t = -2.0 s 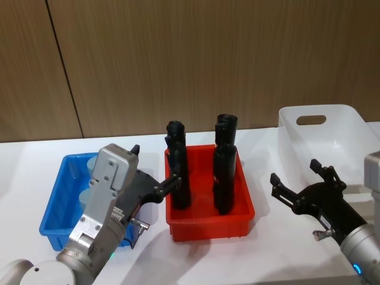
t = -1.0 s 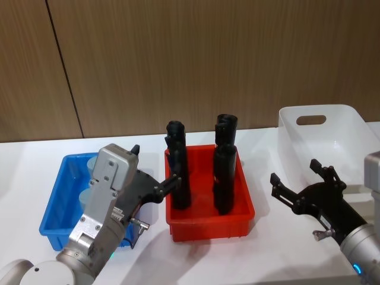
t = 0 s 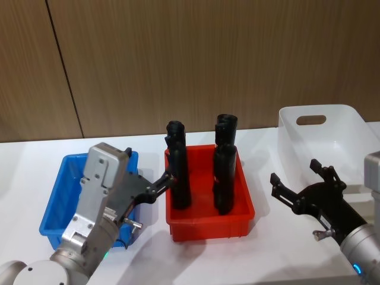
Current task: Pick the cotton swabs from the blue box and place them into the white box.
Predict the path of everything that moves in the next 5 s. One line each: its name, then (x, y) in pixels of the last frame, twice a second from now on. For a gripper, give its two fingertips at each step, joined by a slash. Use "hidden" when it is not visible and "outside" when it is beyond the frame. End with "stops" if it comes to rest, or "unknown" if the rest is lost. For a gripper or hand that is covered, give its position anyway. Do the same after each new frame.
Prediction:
cotton swab jar with blue lid: hidden hidden hidden (94, 207) (94, 207) (94, 207) (94, 207) (94, 207) (95, 204) (97, 201) (99, 198)
robot's left gripper: (129, 155)/(167, 170) (107, 165)/(146, 176) (75, 178)/(114, 182) (69, 185)/(106, 188) (68, 188)/(104, 190) (66, 190)/(101, 193) (69, 193)/(103, 196) (75, 192)/(108, 195) (80, 193)/(112, 196) (86, 194)/(110, 196) (89, 187)/(110, 190)

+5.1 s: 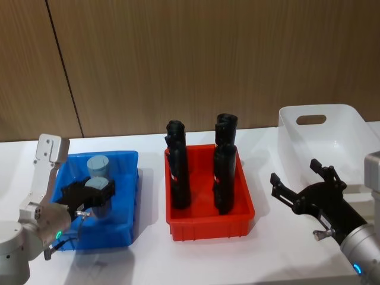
cotton swab jar with blue lid: (99, 197) (113, 173) (138, 161) (163, 158) (188, 155) (204, 152) (208, 151) stops
robot's left gripper: (89, 184)/(111, 187) (103, 157)/(125, 162) (130, 142)/(152, 150) (162, 141)/(182, 150) (189, 136)/(209, 146) (200, 131)/(220, 141) (204, 129)/(223, 139) stops
robot's right gripper: (273, 175)/(311, 162) (273, 175)/(311, 162) (273, 175)/(311, 162) (273, 175)/(311, 162) (273, 175)/(311, 162) (273, 175)/(311, 162) (273, 175)/(311, 161) (263, 178)/(300, 161) (241, 177)/(276, 158) (221, 172)/(254, 152) (206, 166)/(237, 147)

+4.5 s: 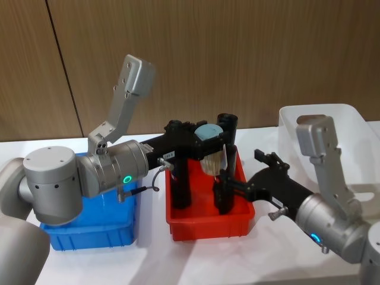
cotton swab jar with blue lid: (211, 150) (210, 150) (210, 150) (209, 149) (206, 148) (203, 147) (203, 149) (209, 158) (246, 154) (288, 147) (319, 137)
robot's right gripper: (221, 172)/(254, 152) (206, 166)/(237, 147) (194, 166)/(225, 146) (189, 162)/(212, 148) (185, 159)/(205, 145) (184, 155)/(204, 142) (185, 158)/(205, 145) (194, 166)/(214, 154) (226, 163)/(247, 153) (275, 150)/(297, 143) (306, 140)/(329, 133)

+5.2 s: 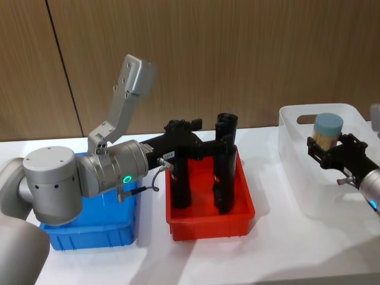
cotton swab jar with blue lid: (327, 134) (325, 138) (339, 168) (350, 192) stops
robot's left gripper: (200, 126)/(229, 142) (200, 126)/(229, 142) (200, 126)/(229, 142) (200, 126)/(229, 142) (200, 126)/(229, 142) (200, 126)/(229, 142) (200, 126)/(229, 142) (200, 126)/(229, 142) (195, 129)/(225, 145) (174, 139)/(206, 156) (154, 146)/(189, 164)
robot's right gripper: (310, 139)/(333, 132) (310, 143)/(331, 136) (310, 145)/(338, 138) (311, 142)/(342, 135) (313, 139)/(344, 132) (314, 138)/(345, 131) (314, 138)/(345, 130) (314, 138)/(345, 130) (312, 140)/(344, 132) (304, 147)/(337, 138) (294, 157)/(328, 146)

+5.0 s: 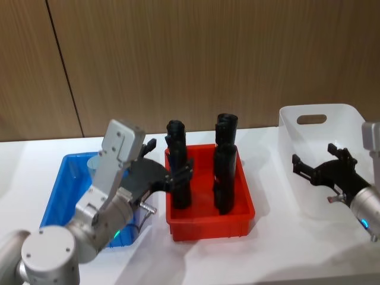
robot's left gripper: (154, 146)/(189, 164) (138, 151)/(176, 169) stops
robot's right gripper: (294, 157)/(328, 146) (283, 166)/(319, 153) (274, 174)/(312, 161) (270, 178)/(309, 164) (254, 139)/(295, 120) (243, 109)/(286, 85) (240, 101)/(284, 75) (241, 103)/(284, 77) (265, 158)/(304, 142) (273, 175)/(311, 162) (273, 175)/(311, 162)

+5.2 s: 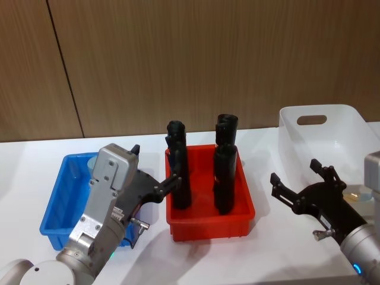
robot's right gripper: (273, 175)/(311, 162) (273, 175)/(311, 162) (273, 175)/(311, 161) (265, 176)/(301, 159) (255, 176)/(287, 159) (247, 175)/(275, 160) (233, 175)/(259, 160) (224, 175)/(248, 158) (221, 172)/(243, 156) (219, 168)/(241, 152) (217, 164)/(240, 149)

